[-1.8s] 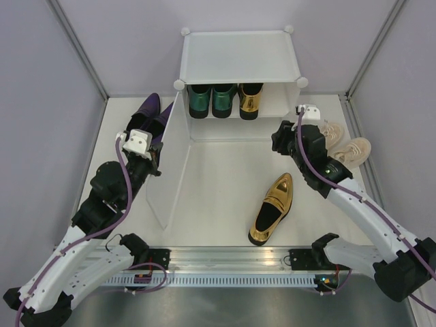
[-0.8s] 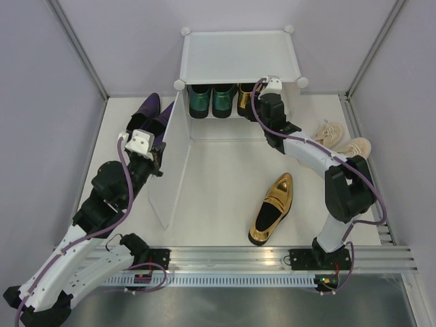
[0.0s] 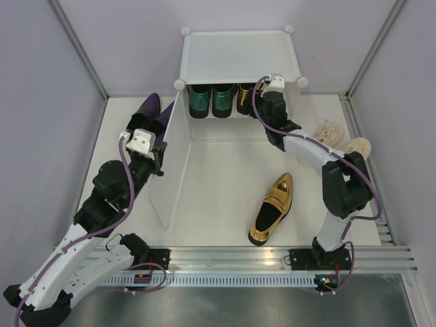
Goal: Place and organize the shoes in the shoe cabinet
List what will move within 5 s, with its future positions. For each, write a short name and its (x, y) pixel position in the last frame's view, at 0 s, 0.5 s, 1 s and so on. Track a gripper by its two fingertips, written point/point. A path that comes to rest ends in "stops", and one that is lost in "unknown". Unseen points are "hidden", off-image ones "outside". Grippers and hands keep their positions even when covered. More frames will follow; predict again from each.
robot's right gripper: (245, 101)/(261, 103) (236, 103)/(255, 104) (238, 96)/(257, 98) (240, 97)/(254, 98) (241, 97)/(256, 97) (240, 97)/(257, 96) (243, 98)/(264, 98) (255, 95)/(278, 96) (281, 145)/(299, 150) (284, 193)/(299, 200) (281, 212)/(289, 216)

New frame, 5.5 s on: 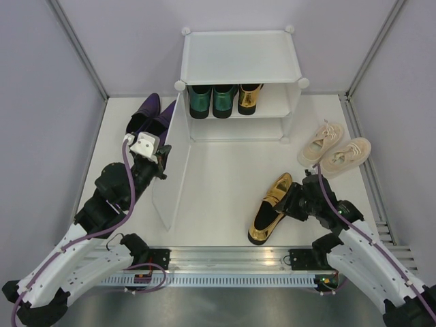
gold loafer: (271, 209) (271, 209) (270, 208) (256, 190) (250, 183) (249, 183) (249, 183) (249, 183) (249, 183) (251, 181) (255, 179)
robot's right gripper: (274, 207)/(283, 212) (274, 211)/(284, 216) (275, 218)/(277, 219) (267, 190)/(267, 190) (256, 180)/(267, 178) (252, 188)/(273, 182) (245, 210)/(267, 202) (245, 211)/(267, 205) (244, 204)/(265, 201) (246, 204)/(264, 201) (249, 199)/(267, 196)

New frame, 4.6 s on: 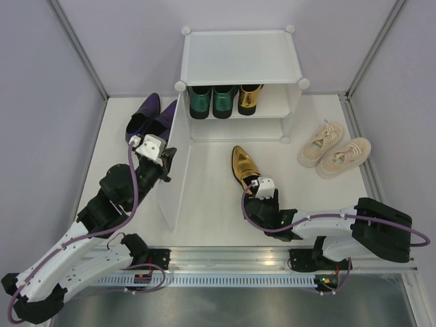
gold loafer: (251, 181) (256, 178) (259, 180) (255, 185) (253, 185) (253, 183) (257, 182) (265, 182) (268, 184) (265, 189) (262, 193)
robot's right gripper: (247, 204)/(264, 201) (251, 193)/(269, 190) (255, 194)/(274, 190) (253, 207)/(272, 203) (248, 200)/(270, 197) (250, 197)/(268, 195) (257, 194)/(273, 193) (267, 183)/(283, 183) (268, 181)/(284, 181) (259, 204)/(282, 201) (254, 205)/(276, 202)

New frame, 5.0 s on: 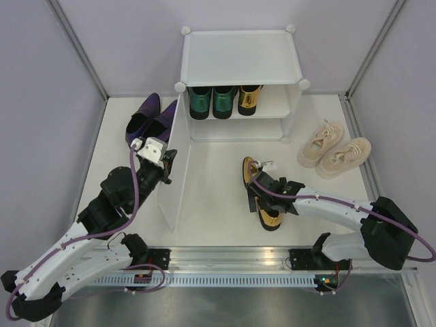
gold loafer: (262, 193) (264, 193) (275, 158) (281, 129) (277, 112) (274, 103) stops
robot's right gripper: (254, 205)/(276, 202) (264, 202)/(275, 201) (273, 168)/(285, 169) (279, 138)/(290, 140) (275, 115)/(287, 118) (273, 106)/(285, 109) (272, 109)/(282, 111) (270, 107)/(282, 109) (268, 105)/(285, 109) (266, 106)/(287, 111) (264, 106)/(286, 112)

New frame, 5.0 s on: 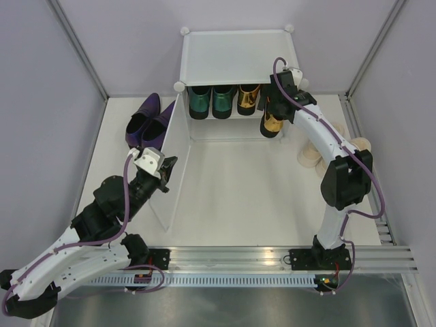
robot's right gripper: (264, 106)/(286, 112) (264, 107)/(286, 113) (266, 109)/(288, 115) (268, 111)/(291, 117) (268, 111)/(290, 115) (258, 105)/(281, 103) (260, 97)/(284, 96) (265, 122)/(289, 121) (259, 125)/(282, 126) (269, 120)/(287, 122) (272, 115)/(290, 117)

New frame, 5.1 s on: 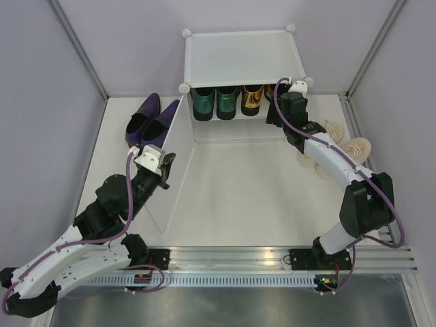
robot's left gripper: (175, 154)/(175, 154) (175, 154)/(175, 154) (175, 154)/(175, 154) (174, 153)/(174, 153) (174, 153)/(174, 153) (174, 153)/(174, 153) (174, 153)/(174, 153) (160, 148)/(185, 162) (114, 115)/(146, 128) (111, 70)/(142, 66) (122, 106)/(145, 101)
robot's right gripper: (272, 113)/(291, 115) (272, 112)/(290, 113) (271, 108)/(289, 109) (270, 107)/(288, 108) (270, 105)/(288, 107) (268, 104)/(290, 106) (270, 98)/(293, 101) (275, 109)/(299, 111) (271, 132)/(293, 132) (262, 144)/(280, 143) (258, 151)/(274, 150)

